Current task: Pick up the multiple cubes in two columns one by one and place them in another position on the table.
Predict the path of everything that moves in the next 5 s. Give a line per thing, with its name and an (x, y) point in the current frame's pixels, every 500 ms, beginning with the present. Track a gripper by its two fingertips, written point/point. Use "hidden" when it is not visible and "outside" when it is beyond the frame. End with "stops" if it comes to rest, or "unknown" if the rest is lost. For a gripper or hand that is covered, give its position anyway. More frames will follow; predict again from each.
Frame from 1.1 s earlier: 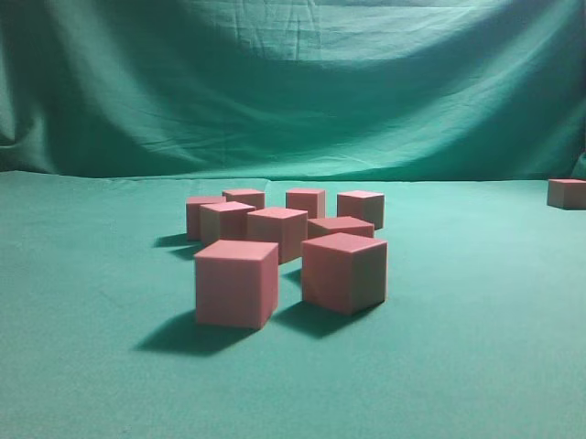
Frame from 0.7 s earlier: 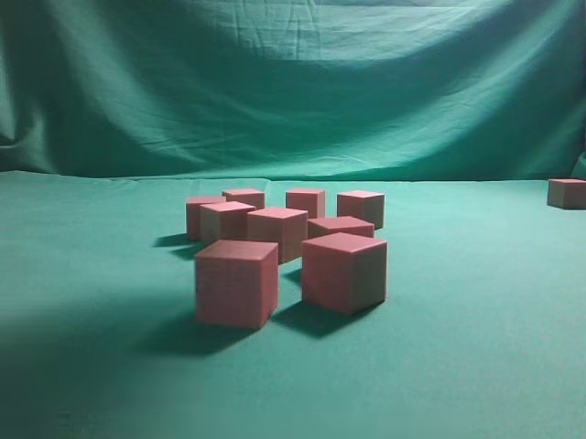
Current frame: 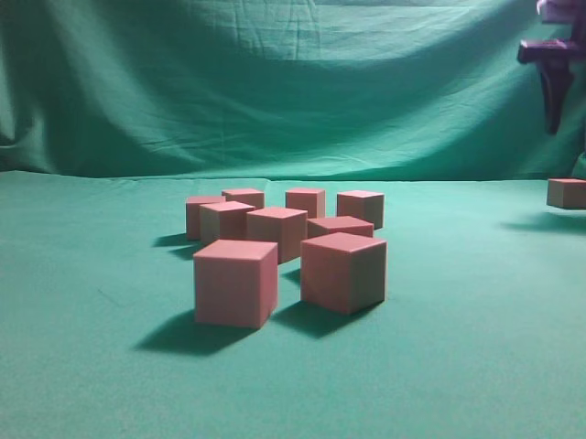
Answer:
pink cube: (568, 194) (568, 194) (563, 174) (542, 77) hidden (139, 22) (95, 198) (124, 231) (144, 259) (146, 269) (146, 269)
black robot gripper: (552, 134)/(584, 134) (538, 179)/(584, 178) (545, 179)/(582, 176) (519, 83)/(562, 73) outside (88, 25)/(183, 22) (46, 213)/(132, 203) (80, 249)/(159, 233) (100, 279)/(179, 258) (94, 292)/(185, 269) outside

